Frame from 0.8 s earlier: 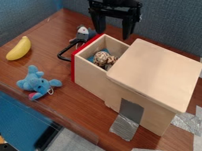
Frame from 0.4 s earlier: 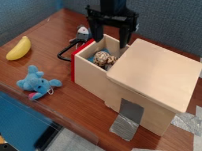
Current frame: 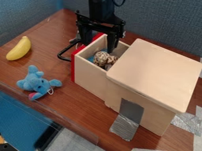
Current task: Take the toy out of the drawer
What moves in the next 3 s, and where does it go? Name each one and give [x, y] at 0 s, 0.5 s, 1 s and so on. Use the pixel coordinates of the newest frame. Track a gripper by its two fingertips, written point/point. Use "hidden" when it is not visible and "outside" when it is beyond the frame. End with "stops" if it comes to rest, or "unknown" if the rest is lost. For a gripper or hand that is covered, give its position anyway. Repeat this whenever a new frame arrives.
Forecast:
spotted leopard plush toy: [106, 61] [106, 61] [106, 62] [103, 43] [72, 14] [47, 33] [33, 49]
black robot gripper: [87, 45]/[110, 53] [86, 58]/[107, 67] [90, 63]/[104, 70] [89, 45]/[98, 47] [56, 19]/[66, 20] [33, 39]/[42, 39] [20, 55]/[30, 55]

